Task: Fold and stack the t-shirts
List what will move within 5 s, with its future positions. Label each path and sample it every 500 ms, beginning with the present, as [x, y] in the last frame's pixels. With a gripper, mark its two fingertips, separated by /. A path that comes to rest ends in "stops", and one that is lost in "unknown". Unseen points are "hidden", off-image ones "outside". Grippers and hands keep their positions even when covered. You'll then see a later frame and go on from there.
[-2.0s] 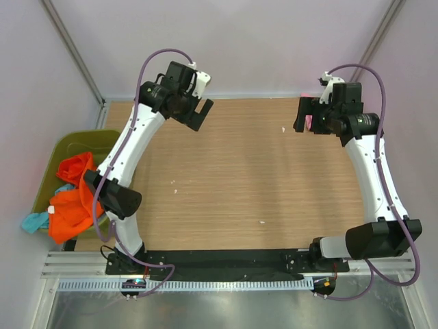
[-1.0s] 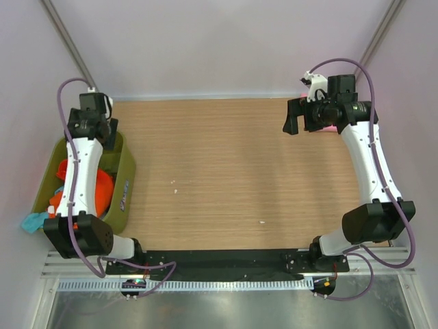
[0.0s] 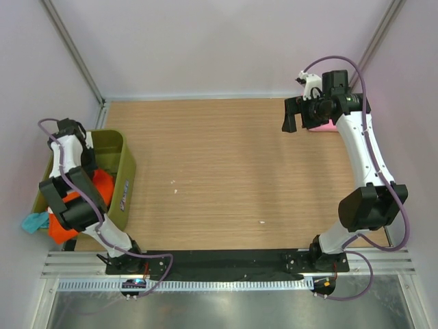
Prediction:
orange t-shirt: [79, 199] [79, 130] [145, 88] [196, 134] [210, 145] [229, 110] [228, 134] [228, 136] stops
robot's left gripper: [91, 180]/[91, 180] [71, 82]/[71, 82] [139, 41]/[139, 41] [192, 99]/[192, 99] [215, 85]/[215, 85] [214, 90]/[216, 93] [180, 130]/[196, 142] [174, 121]/[189, 126] [177, 113]/[190, 118] [185, 118]/[196, 121] [190, 127]/[196, 128]
robot's right gripper: [283, 129]/[304, 124] [286, 129]/[308, 123] [301, 128]/[325, 125] [306, 132]/[330, 131] [314, 134]/[338, 134] [317, 137]/[341, 138] [307, 127]/[328, 129] [263, 122]/[279, 116] [233, 134]/[247, 126] [230, 139]/[243, 130] [239, 136]/[240, 135]

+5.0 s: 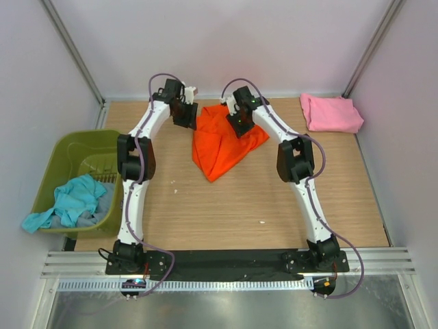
orange t-shirt: [227, 138] [231, 140] [245, 149] [249, 151] [249, 151] [249, 151] [250, 151] [252, 153] [252, 162] stops
robot's left gripper: [189, 127]/[196, 128] [188, 125]/[200, 126] [191, 126]/[203, 127] [195, 126]/[206, 127] [194, 125]/[206, 126] [194, 124]/[206, 126] [201, 110]/[212, 112] [217, 141]/[225, 141] [212, 163]/[218, 162] [212, 189]/[218, 189] [209, 107]/[225, 112]
robot's right gripper: [237, 137]/[241, 134] [251, 135]/[251, 135] [275, 159]/[288, 148] [273, 136]/[282, 132] [270, 142]/[277, 139] [273, 148]/[277, 146] [286, 141]/[286, 141] [303, 154]/[303, 154] [307, 150]/[307, 150] [299, 116]/[299, 116] [298, 128]/[298, 128]

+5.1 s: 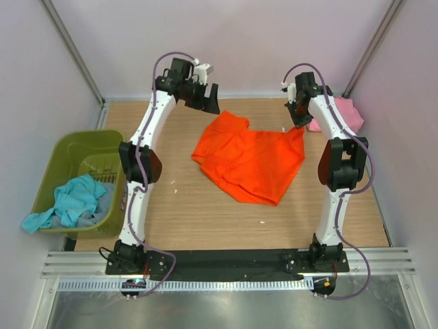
orange t-shirt: [250, 158] [250, 158] [249, 161] [246, 172] [244, 174] [242, 173] [242, 173] [242, 173] [242, 173] [237, 173] [235, 173]
robot's left gripper: [205, 109]/[221, 113] [205, 125]/[218, 126] [210, 139]/[221, 139] [200, 168]/[212, 165] [186, 123]/[197, 122] [186, 133]/[196, 131] [193, 133]/[200, 132] [198, 135]/[198, 134] [195, 138]/[195, 138] [183, 139]/[183, 139] [182, 140]/[182, 140]
robot's right gripper: [298, 127]/[298, 127] [300, 130]/[300, 130] [301, 130]/[301, 130] [300, 134]/[300, 134] [299, 134]/[299, 134] [300, 136]/[300, 136] [302, 138]/[302, 138] [303, 138]/[303, 138] [304, 141]/[304, 141] [307, 136]/[318, 131] [293, 140]/[302, 138]

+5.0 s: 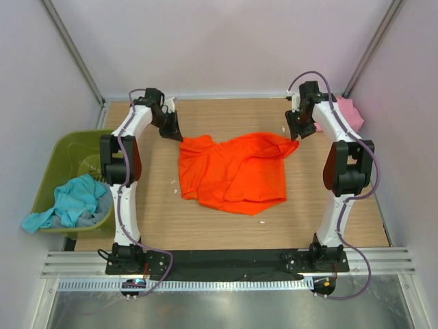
orange t-shirt: [235, 173] [235, 173] [235, 173] [235, 173] [235, 173] [235, 173] [235, 169] [231, 121] [255, 119] [232, 129] [229, 135]
robot's left gripper: [182, 140]/[182, 140] [183, 143]/[183, 143] [182, 145]/[182, 145] [183, 145]/[183, 145] [183, 146]/[183, 146] [183, 146]/[183, 146] [183, 131]/[183, 131] [174, 86]/[174, 86] [164, 80]/[164, 80] [153, 55]/[153, 55] [155, 62]/[155, 62]
robot's right gripper: [293, 140]/[302, 138] [294, 141]/[303, 140] [289, 135]/[297, 135] [292, 138]/[300, 139] [290, 144]/[295, 144] [293, 144]/[294, 145] [301, 131]/[302, 131] [318, 92]/[319, 92] [327, 92]/[328, 91] [335, 84]/[336, 83] [324, 85]/[324, 85]

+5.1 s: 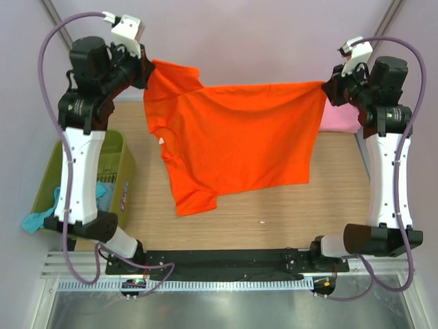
orange t-shirt: [229, 135] [207, 133] [224, 171] [227, 189] [229, 177] [233, 169] [233, 167] [234, 165] [235, 177] [235, 180] [235, 183]
robot's left gripper: [154, 64]/[154, 64] [114, 94]/[114, 94] [95, 84]/[95, 84] [174, 106]/[174, 106] [186, 109]/[186, 109] [182, 103]/[182, 103] [182, 101]/[182, 101] [182, 100]/[182, 100] [181, 128]/[181, 128] [178, 147]/[178, 147] [176, 168]/[176, 168]
robot's right gripper: [324, 86]/[325, 86] [347, 121]/[348, 121] [359, 124]/[361, 123] [309, 142]/[310, 142] [295, 126]/[295, 126] [290, 115]/[291, 115] [290, 116]/[291, 116] [299, 115]/[300, 115] [302, 126]/[302, 126] [302, 133]/[303, 133] [301, 150]/[301, 150]

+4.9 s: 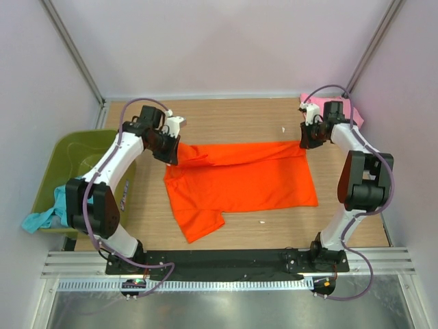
robot's left gripper: [177, 163]/[177, 163] [168, 166]/[181, 170] [172, 154]/[180, 155] [170, 144]/[178, 144] [165, 148]/[172, 148] [170, 150]/[174, 150] [172, 149]/[172, 149] [169, 149]/[169, 149] [161, 151]/[167, 151] [176, 134]/[180, 134] [179, 150]/[182, 150]
robot's right gripper: [301, 146]/[302, 146] [297, 156]/[305, 153] [292, 149]/[299, 147] [290, 152]/[296, 151] [288, 152]/[294, 151] [288, 151]/[294, 150] [290, 148]/[294, 147] stops

